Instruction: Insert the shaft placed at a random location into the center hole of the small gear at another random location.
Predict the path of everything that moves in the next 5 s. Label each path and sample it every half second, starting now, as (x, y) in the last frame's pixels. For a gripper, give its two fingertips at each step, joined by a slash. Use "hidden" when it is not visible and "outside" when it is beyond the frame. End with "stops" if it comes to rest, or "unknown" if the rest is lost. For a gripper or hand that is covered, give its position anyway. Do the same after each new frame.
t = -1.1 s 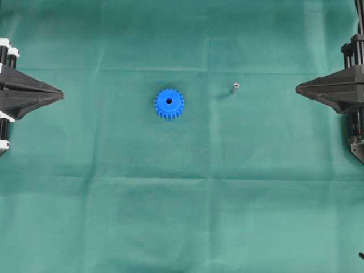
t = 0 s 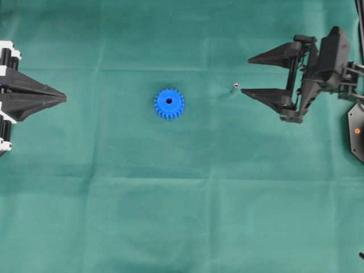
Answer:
robot's right gripper: (239, 91)/(246, 58) (226, 95)/(235, 66) (226, 88)/(230, 74) (226, 82)/(228, 78) (228, 73)/(229, 69) (228, 73)/(229, 68) (187, 83)/(188, 78) (155, 90)/(156, 85) stops

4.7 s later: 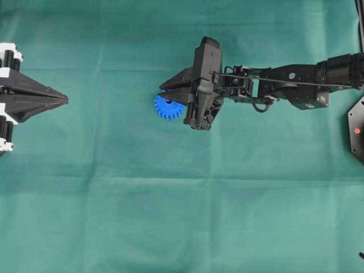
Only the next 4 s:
robot's right gripper: (156, 93)/(157, 88) (156, 91)/(157, 86) (157, 95)/(158, 90) (159, 99)/(159, 95) (158, 100)/(159, 95) (156, 115)/(160, 84) (152, 104)/(157, 74) (161, 104)/(165, 75) (195, 105)/(199, 74)

